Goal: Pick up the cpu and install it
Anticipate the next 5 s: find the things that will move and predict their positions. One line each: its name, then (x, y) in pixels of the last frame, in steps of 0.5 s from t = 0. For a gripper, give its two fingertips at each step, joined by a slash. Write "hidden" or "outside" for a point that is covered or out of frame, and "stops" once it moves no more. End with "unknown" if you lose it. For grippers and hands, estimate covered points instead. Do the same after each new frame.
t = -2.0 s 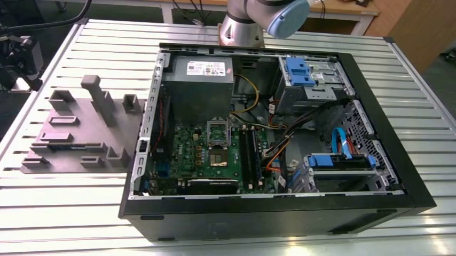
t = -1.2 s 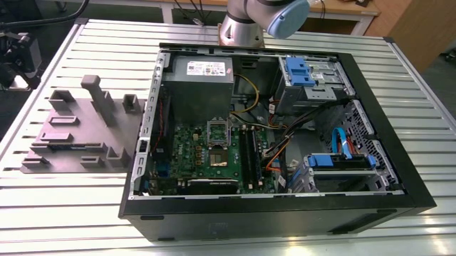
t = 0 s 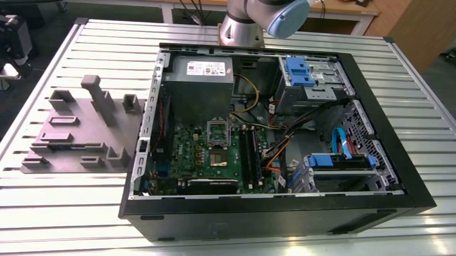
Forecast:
square silver CPU chip: (9, 72) (6, 68) (4, 64) (2, 59) (0, 56) hidden hidden hidden hidden hidden hidden
gripper: (32, 82)/(10, 82) (28, 77)/(5, 77) (24, 72)/(0, 72) (21, 69)/outside (16, 63)/outside (9, 54)/outside (5, 49)/outside (6, 49)/outside (13, 49)/outside (19, 49)/outside (22, 49)/outside

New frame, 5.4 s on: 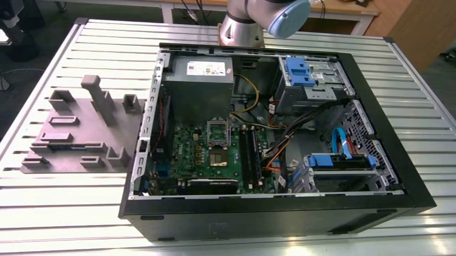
square silver CPU chip: (0, 38) (2, 38) (4, 38) (7, 38) (9, 38) (12, 38) (15, 38) (18, 38) (21, 38) (24, 38) (27, 38)
gripper: (23, 49)/outside (25, 49)/outside (27, 49)/(2, 49) (29, 49)/(4, 49) (31, 49)/(6, 49) (34, 49)/(8, 49) (37, 49)/(11, 49) (39, 49)/(14, 49) (43, 49)/(18, 49) (46, 49)/(21, 49) (49, 50)/(23, 49)

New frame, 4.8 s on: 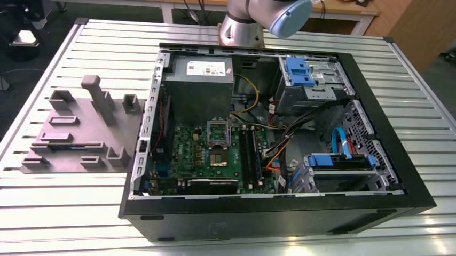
square silver CPU chip: (26, 38) (28, 38) (30, 38) (31, 38) (32, 38) (33, 38) (34, 38) (35, 38) stops
gripper: (47, 49)/(22, 49) (50, 50)/(25, 49) (52, 50)/(26, 49) (52, 50)/(27, 49) (54, 50)/(28, 49) (55, 50)/(29, 49) (55, 50)/(30, 49) stops

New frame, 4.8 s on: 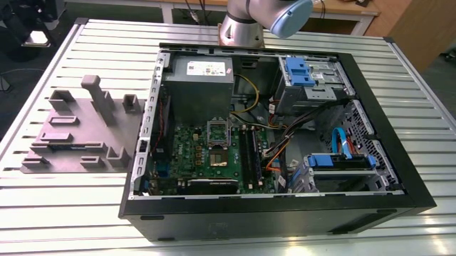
square silver CPU chip: (38, 39) (39, 39) (41, 39) (43, 39) (46, 39) (49, 39) (51, 40) (54, 40) (59, 40) (66, 40) (73, 40)
gripper: (58, 50)/(33, 49) (59, 50)/(34, 49) (61, 50)/(36, 49) (64, 50)/(38, 49) (65, 50)/(40, 49) (66, 50)/(41, 49) (68, 50)/(43, 49) (72, 50)/(47, 49) (79, 50)/(54, 50) (87, 50)/(62, 50) (93, 50)/(69, 50)

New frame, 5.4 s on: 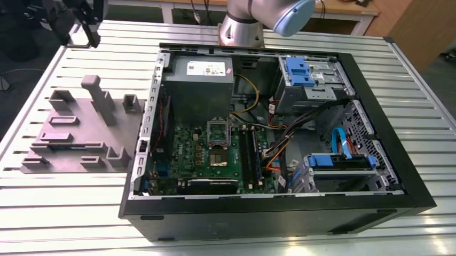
square silver CPU chip: (78, 41) (81, 41) (85, 41) (88, 41) (90, 41) (94, 41) (98, 41) (100, 41) (103, 42) stops
gripper: (97, 50)/(72, 50) (100, 50)/(75, 50) (103, 50)/(78, 50) (105, 50)/(81, 50) (108, 50)/(83, 50) (112, 50)/(87, 50) (115, 50)/(90, 50) (117, 50)/(93, 50) (119, 50)/(95, 50) stops

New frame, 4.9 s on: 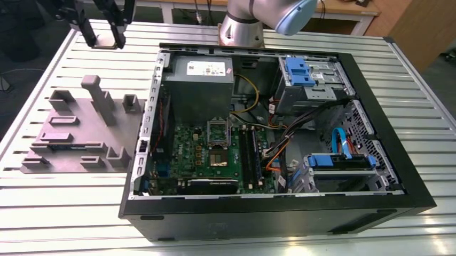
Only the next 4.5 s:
square silver CPU chip: (105, 42) (107, 42) (109, 42) (112, 42) (117, 42) (118, 44) (121, 45) (126, 45) (132, 46) (136, 46)
gripper: (122, 50)/(98, 50) (124, 50)/(100, 50) (126, 50)/(101, 50) (129, 51)/(105, 50) (133, 51)/(109, 50) (135, 52)/(111, 51) (135, 54)/(111, 53) (142, 54)/(118, 54) (147, 54)/(123, 54) (151, 54)/(127, 54)

